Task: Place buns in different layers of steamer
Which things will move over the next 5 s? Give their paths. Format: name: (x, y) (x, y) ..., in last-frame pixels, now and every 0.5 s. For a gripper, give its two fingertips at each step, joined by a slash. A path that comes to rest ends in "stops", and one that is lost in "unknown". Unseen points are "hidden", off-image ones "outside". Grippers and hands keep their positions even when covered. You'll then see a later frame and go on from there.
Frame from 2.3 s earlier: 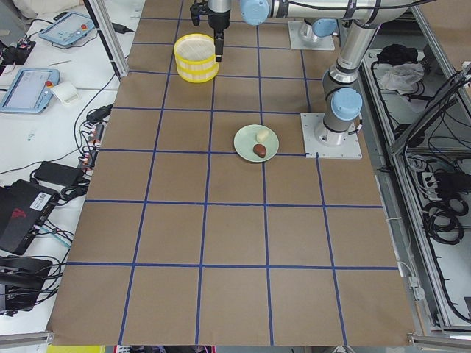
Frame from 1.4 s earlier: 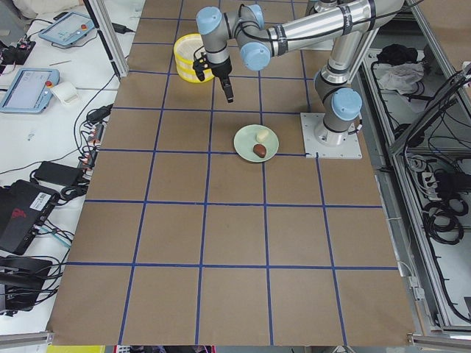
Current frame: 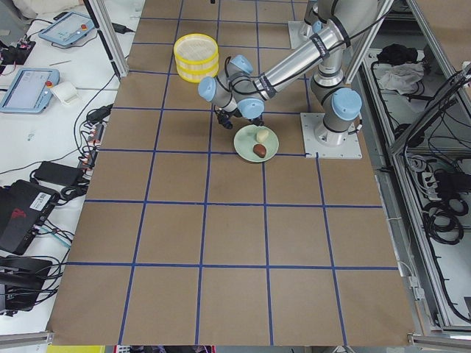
white bun: (262, 135) (262, 135) (262, 135) (262, 135) (262, 136) (262, 136) (247, 134) (223, 102) (206, 76) (195, 57) (192, 59)
yellow steamer tier: (196, 52) (196, 52) (196, 52) (196, 52) (197, 52) (199, 51) (199, 40) (200, 21) hidden hidden hidden
robot's left gripper: (263, 124)/(255, 116) (265, 130)/(257, 122) (265, 134)/(257, 126) (266, 138)/(258, 130) (266, 139)/(259, 132) (261, 137)/(260, 135) (247, 134)/(246, 133) (223, 103)/(222, 102) (204, 71)/(204, 70) (197, 54)/(197, 53) (195, 54)/(195, 52)
robot's right gripper: (212, 5)/outside (203, 22)/(205, 13) (198, 38)/(201, 30) (198, 43)/(201, 35) (200, 42)/(201, 38) (202, 39)/(202, 38) (201, 28)/(201, 27) (201, 8)/(201, 7) (201, 1)/(201, 0) stops

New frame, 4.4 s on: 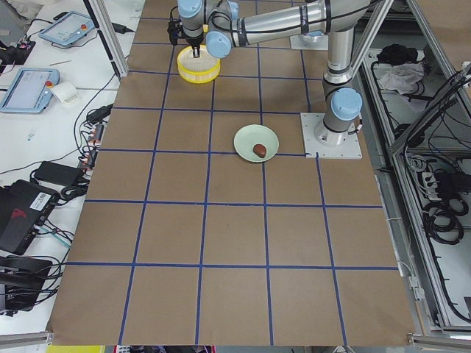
white bun: (196, 57) (192, 59) (189, 61) (189, 63) (190, 64) (190, 65) (190, 65) hidden hidden hidden hidden
yellow steamer tier: hidden hidden (203, 12) (201, 15) (200, 18) (199, 25) (198, 36) (197, 43) (195, 50) stops
robot's left gripper: (197, 55)/(197, 54) (195, 53)/(195, 52) (197, 55)/(197, 53) (198, 57)/(194, 42) (198, 61)/(194, 44) (205, 68)/(202, 50) (215, 88)/(217, 72) (237, 120)/(242, 103) (254, 134)/(259, 117) (256, 145)/(259, 128) (257, 151)/(261, 135)
robot's right gripper: (201, 0)/outside (201, 1)/(201, 0) (202, 2)/(201, 1) (202, 2)/(201, 1) (201, 1)/outside (201, 9)/(201, 8) (201, 25)/(202, 24) (200, 39)/(200, 38) stops

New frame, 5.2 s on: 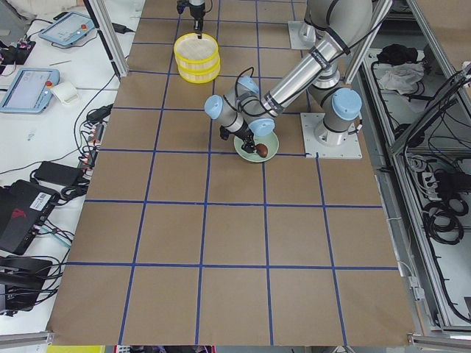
brown bun: (261, 150) (262, 151) (263, 151) (264, 150) (251, 134) (234, 113) (216, 91) (197, 57) (197, 51) (196, 46) (197, 47)
robot's left gripper: (259, 151)/(262, 136) (260, 153)/(263, 139) (260, 155)/(263, 141) (262, 151)/(263, 147) (253, 146)/(253, 143) (233, 127)/(233, 125) (212, 91)/(212, 89) (195, 57)/(194, 55) (189, 44)/(188, 42) (194, 44)/(193, 43) (199, 45)/(198, 43)
robot's right gripper: (200, 39)/(200, 38) (202, 40)/(202, 40) (201, 41)/(202, 39) (198, 33)/(201, 26) (214, 1)/outside outside stops

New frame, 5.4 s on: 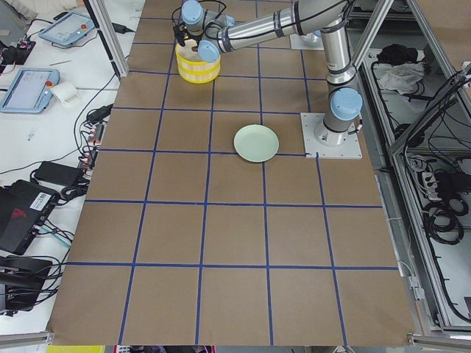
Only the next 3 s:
brown bun: (197, 49) (195, 53) (194, 56) stops
robot's left gripper: (201, 47)/(197, 39) (201, 49)/(194, 32) (199, 62)/(194, 45) (215, 72)/(213, 57) (229, 67)/(227, 53) (232, 67)/(230, 53) (233, 67)/(230, 53)

